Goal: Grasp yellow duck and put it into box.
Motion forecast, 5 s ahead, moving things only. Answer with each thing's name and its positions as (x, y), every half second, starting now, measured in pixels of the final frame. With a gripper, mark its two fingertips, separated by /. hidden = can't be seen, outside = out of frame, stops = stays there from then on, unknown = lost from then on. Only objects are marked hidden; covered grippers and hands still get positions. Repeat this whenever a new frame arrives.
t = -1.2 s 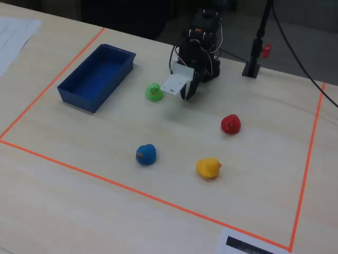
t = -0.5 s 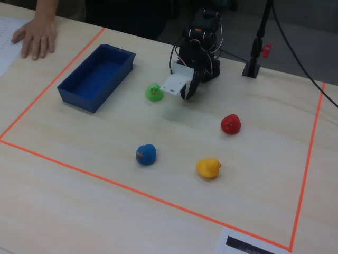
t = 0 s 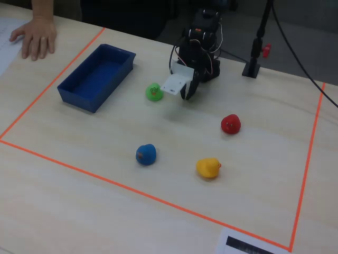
yellow rubber duck: (209, 168) (209, 168) (209, 168) (209, 168) (209, 168) (209, 168) (209, 169) (190, 155) (144, 116) (97, 78) (74, 59)
black robot gripper: (183, 98)/(187, 99) (183, 98)/(187, 99) (189, 100)/(208, 102) (196, 114)/(224, 119) (203, 139)/(232, 147) (206, 149)/(232, 157) (204, 158)/(226, 165) (186, 148)/(203, 155) (142, 110)/(152, 117) (99, 73)/(102, 79) (80, 53)/(79, 59)

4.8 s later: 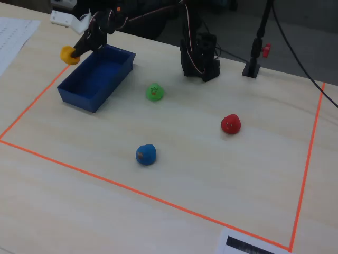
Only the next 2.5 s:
yellow rubber duck: (70, 55) (81, 65) (92, 75) (98, 80) stops
black robot gripper: (72, 50)/(71, 57) (91, 58)/(91, 63) (111, 66)/(111, 70) (132, 75)/(133, 78) (156, 87)/(159, 89) (181, 98)/(185, 99)

